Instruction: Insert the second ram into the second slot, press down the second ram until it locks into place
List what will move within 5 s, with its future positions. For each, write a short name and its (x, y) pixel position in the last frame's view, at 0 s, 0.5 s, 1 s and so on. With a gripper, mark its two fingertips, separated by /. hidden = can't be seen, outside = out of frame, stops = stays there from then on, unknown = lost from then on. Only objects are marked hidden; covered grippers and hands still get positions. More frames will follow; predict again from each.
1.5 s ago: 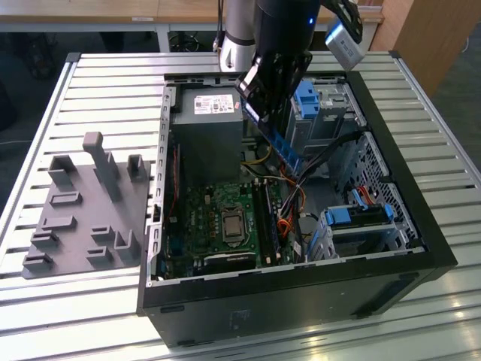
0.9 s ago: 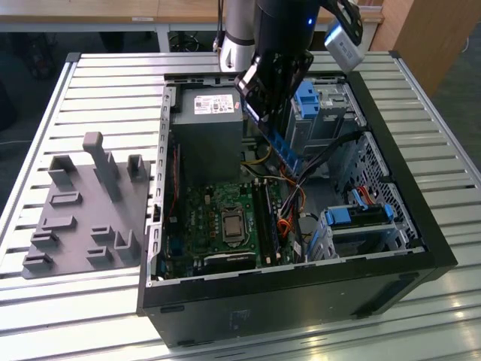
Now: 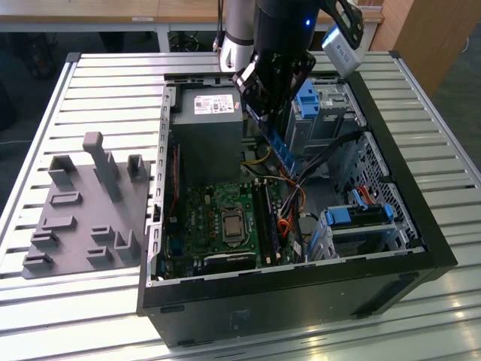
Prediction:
blue RAM stick: (271, 134) (271, 134) (271, 135) (271, 135) (271, 136) (271, 136) (271, 137) (271, 138) (270, 140) (270, 142) (270, 144)

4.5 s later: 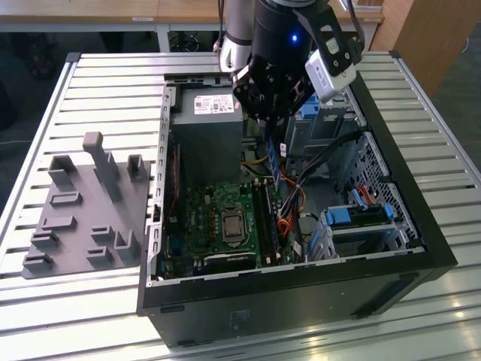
blue RAM stick: (270, 142) (270, 144) (270, 147) (269, 151) (269, 155) (268, 157) (267, 159) (266, 161) stops
gripper: (267, 160)/(265, 160) (267, 162)/(265, 162) (267, 165)/(264, 165) (267, 169)/(264, 169) (265, 171)/(263, 171) (264, 174)/(261, 174) (263, 176)/(260, 176) stops

